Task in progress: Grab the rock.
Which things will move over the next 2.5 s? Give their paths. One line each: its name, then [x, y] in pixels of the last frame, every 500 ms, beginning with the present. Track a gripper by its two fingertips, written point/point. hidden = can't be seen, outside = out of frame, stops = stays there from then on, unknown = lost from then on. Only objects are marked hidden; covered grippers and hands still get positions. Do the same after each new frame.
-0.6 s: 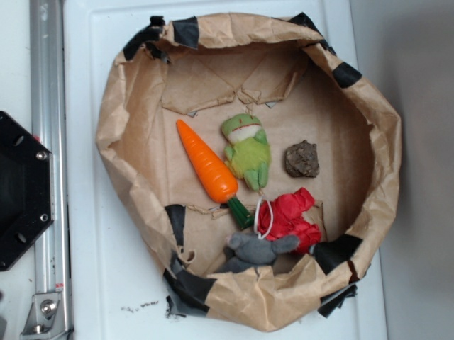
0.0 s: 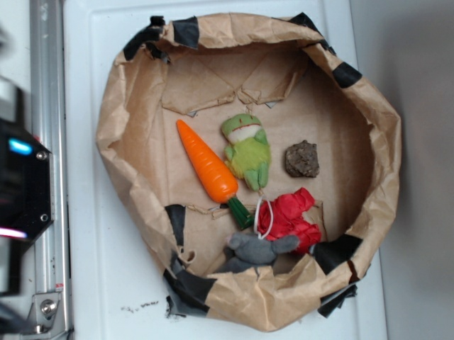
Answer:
orange toy carrot: [212, 172] [211, 173] [211, 174] [202, 178] stops
crumpled red cloth: [289, 221] [285, 222] [282, 223] [267, 224] stops
gray plush mouse: [255, 254] [253, 253] [251, 252] [235, 254] stops
robot gripper: [23, 148]/[16, 232] [149, 127]/[144, 203] [275, 106]/[272, 174] [289, 119]/[286, 179] [294, 143]/[291, 181] [220, 145]/[215, 204]

